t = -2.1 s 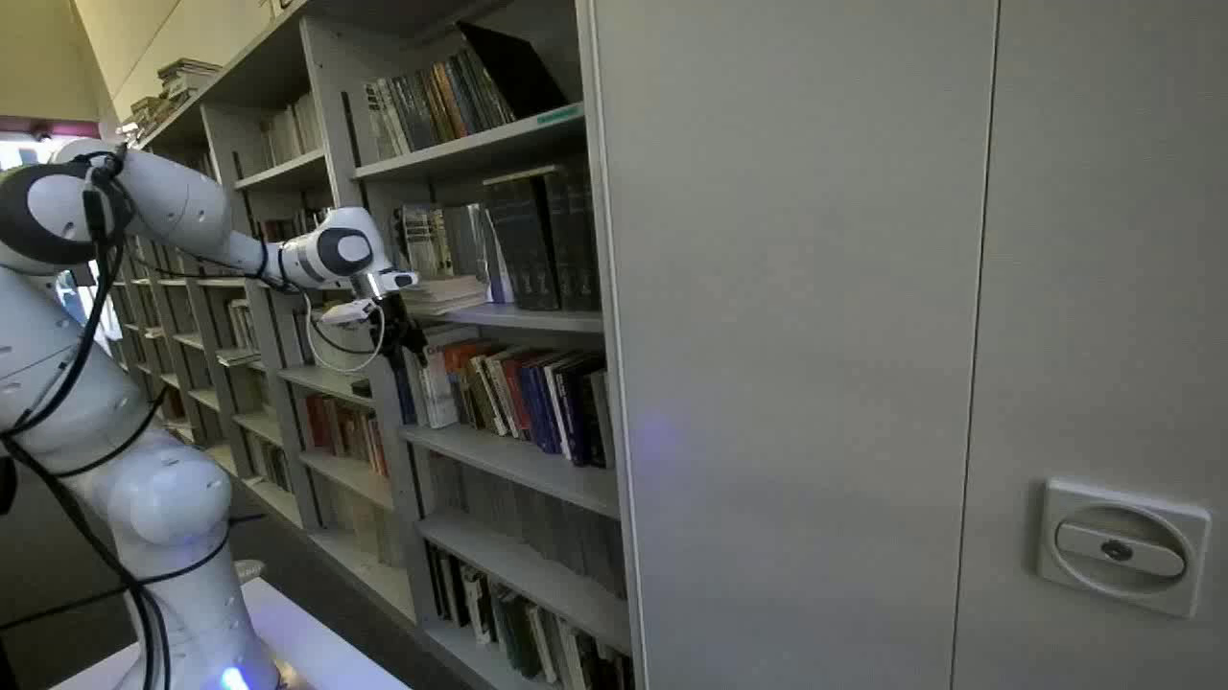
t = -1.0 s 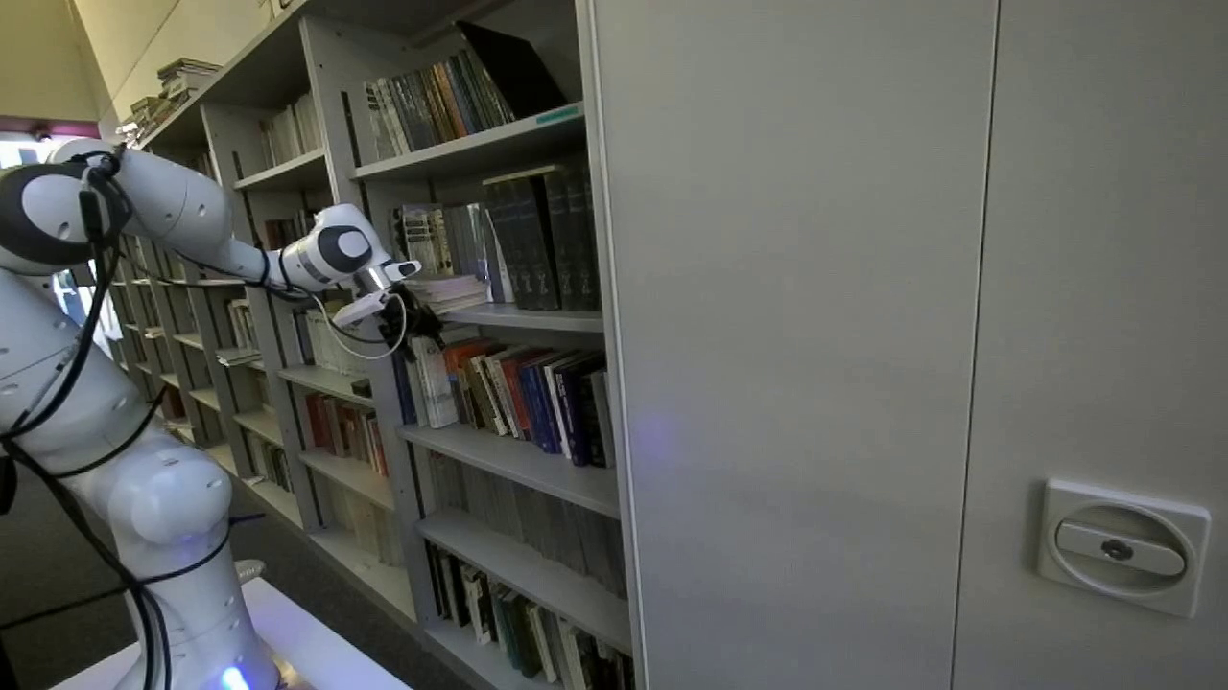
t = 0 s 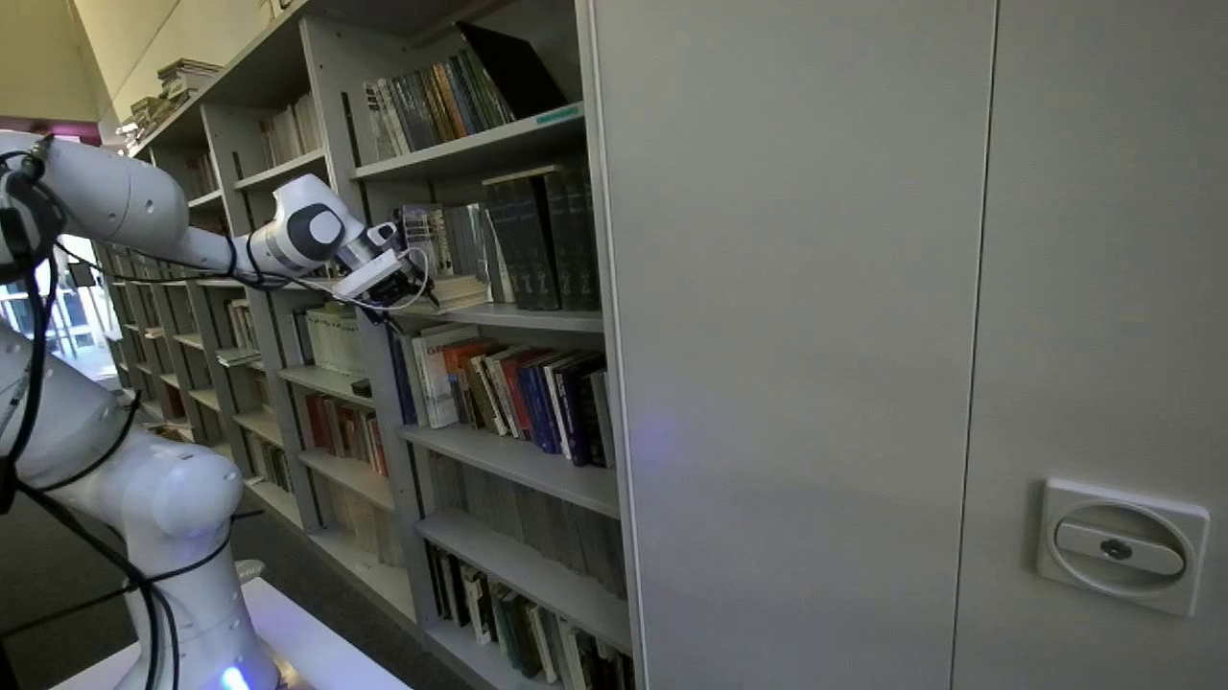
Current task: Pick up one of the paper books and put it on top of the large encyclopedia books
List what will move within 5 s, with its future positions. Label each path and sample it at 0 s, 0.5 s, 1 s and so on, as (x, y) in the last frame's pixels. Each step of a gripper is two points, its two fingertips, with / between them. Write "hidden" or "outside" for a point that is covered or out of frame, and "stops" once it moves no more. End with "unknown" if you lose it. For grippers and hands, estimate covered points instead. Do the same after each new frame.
gripper: (437, 307)/(405, 329) (437, 307)/(404, 330) (431, 284)/(407, 316) (418, 250)/(408, 287) (416, 246)/(408, 284) (398, 251)/(392, 288) (389, 248)/(386, 284) (390, 245)/(390, 281) (395, 244)/(395, 279) stops

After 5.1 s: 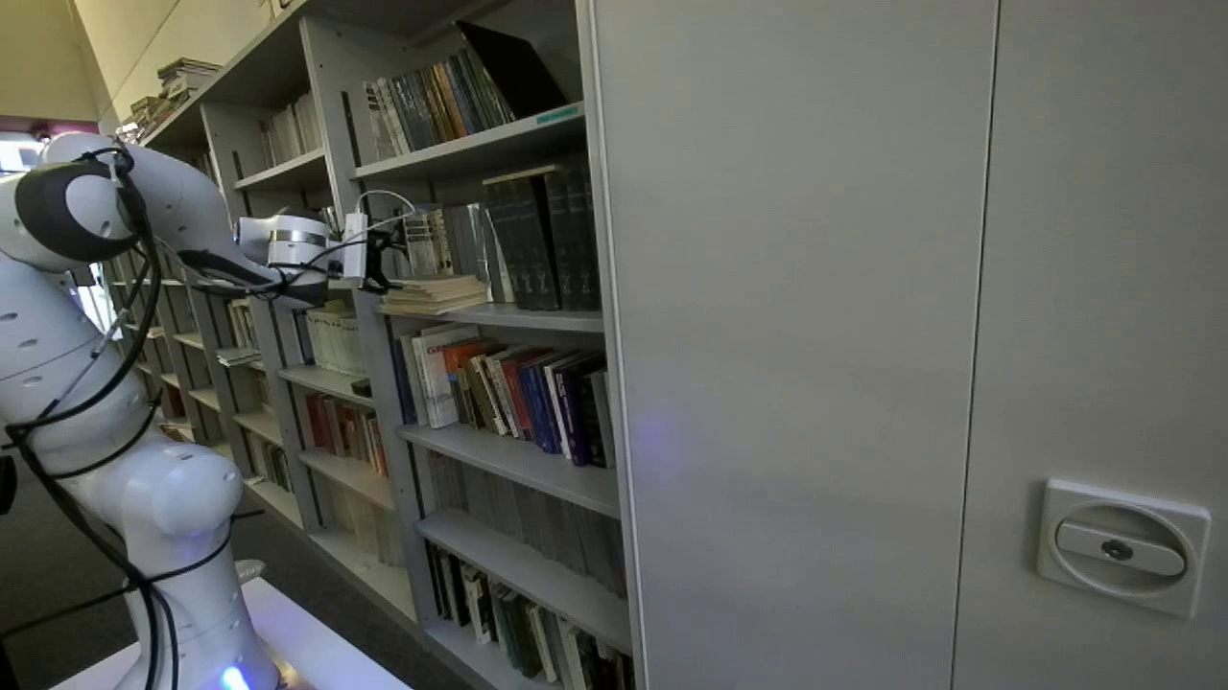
gripper: (404, 249)/(403, 283) (407, 249)/(407, 284) (409, 249)/(408, 284) (411, 253)/(410, 283) (415, 265)/(415, 276) (417, 269)/(416, 274) (414, 267)/(413, 271) (406, 264)/(406, 268) (404, 269)/(403, 274) stops

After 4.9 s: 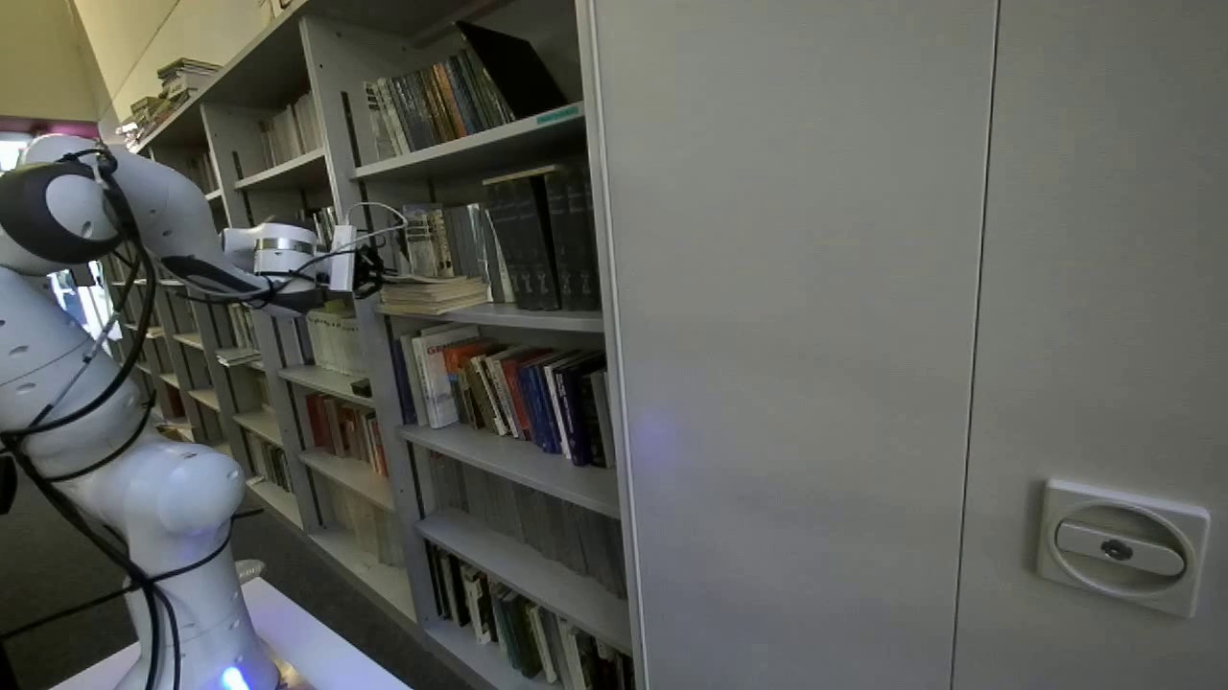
gripper: (397, 275)/(397, 279) (386, 265)/(385, 290) (377, 259)/(376, 294) (378, 255)/(377, 290) (386, 253)/(383, 288) (391, 249)/(387, 284) (393, 253)/(390, 288) (398, 255)/(394, 289) (400, 254)/(397, 287) stops

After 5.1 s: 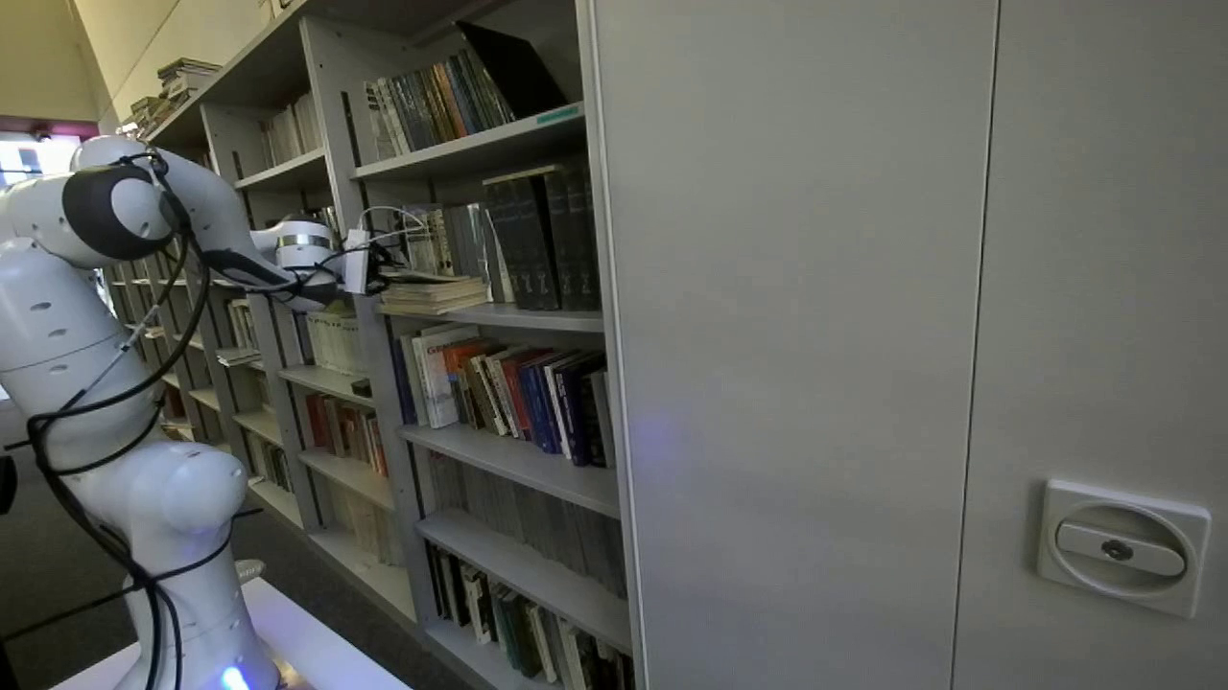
thin cream paper book: (422, 276) (422, 274) (421, 266) (419, 243) (417, 209) (416, 191) (415, 185) (424, 180) (436, 177) (448, 175) (456, 174)
gripper: (404, 266)/(403, 279) (405, 272)/(405, 277) (403, 261)/(403, 265) (404, 234)/(404, 239) (407, 197)/(408, 202) (398, 185)/(400, 190) (393, 180)/(395, 185) (399, 169)/(401, 174) (419, 168)/(421, 173) (430, 159)/(433, 164) (439, 161)/(441, 166)

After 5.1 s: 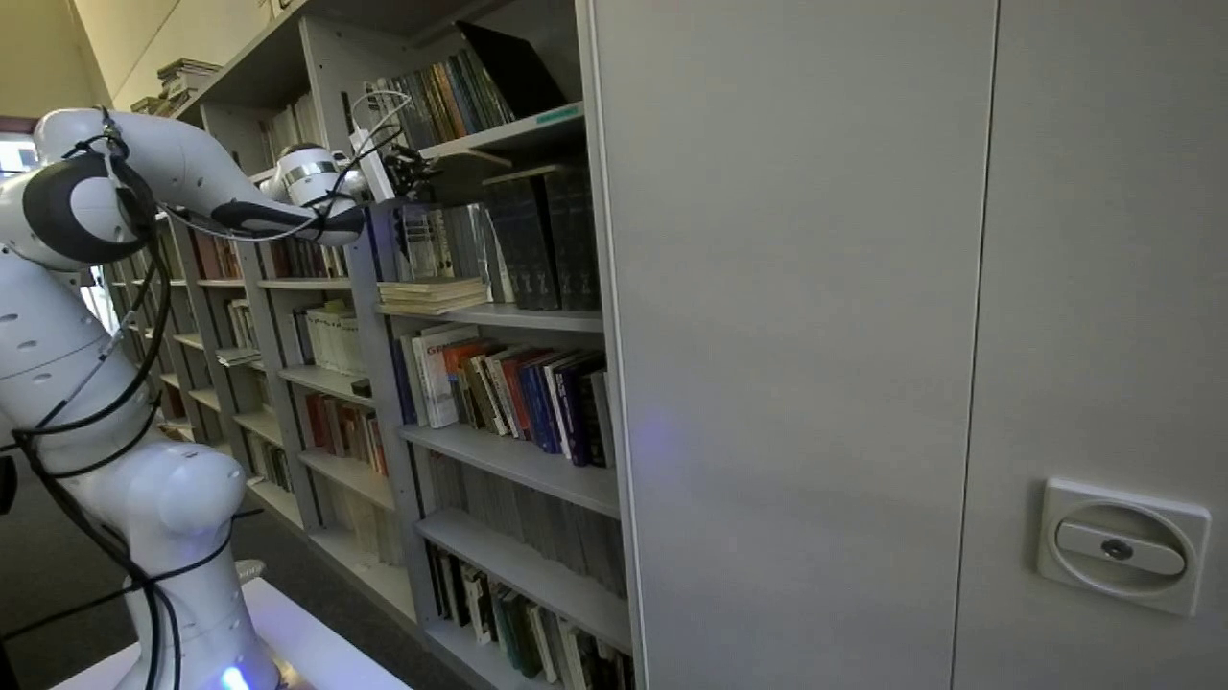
thin cream paper book: (457, 174) (467, 174) (478, 169) (489, 169) (495, 169) (493, 167) (493, 157) (506, 154) (513, 155) stops
gripper: (440, 162)/(442, 167) (450, 168)/(451, 173) (461, 165)/(463, 170) (473, 166)/(474, 170) (477, 169)/(478, 174) (473, 175)/(473, 180) (481, 156)/(483, 161) (495, 152)/(496, 157) stops

